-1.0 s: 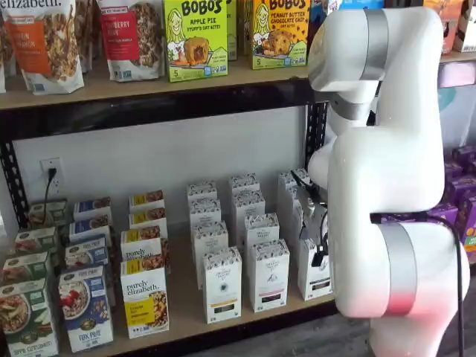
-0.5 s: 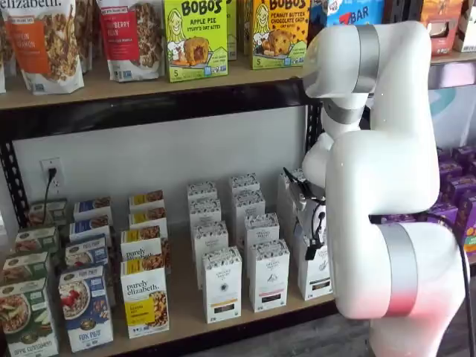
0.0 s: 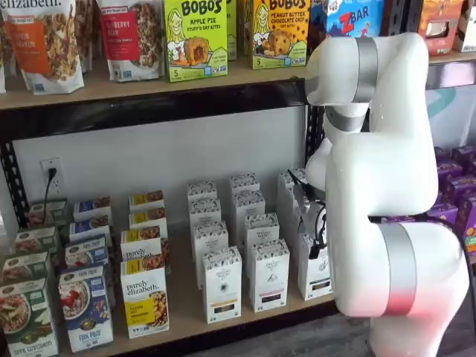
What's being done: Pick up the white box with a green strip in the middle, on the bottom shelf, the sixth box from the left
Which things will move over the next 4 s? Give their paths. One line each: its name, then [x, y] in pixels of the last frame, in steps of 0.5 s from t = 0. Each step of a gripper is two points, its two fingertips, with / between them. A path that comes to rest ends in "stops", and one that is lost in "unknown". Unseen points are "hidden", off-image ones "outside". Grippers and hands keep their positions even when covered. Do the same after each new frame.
white box with green strip: [317, 266] [317, 266] [317, 266] [317, 266] [317, 266] [318, 267] [320, 272] [320, 285] [319, 289]
robot gripper: [312, 258]/[338, 253] [314, 260]/[340, 254] [318, 263]/[342, 257] [318, 266]/[342, 260] [319, 266]/[341, 260] [317, 266]/[336, 260] [320, 271]/[339, 266] [320, 282]/[339, 277] [319, 285]/[339, 280]

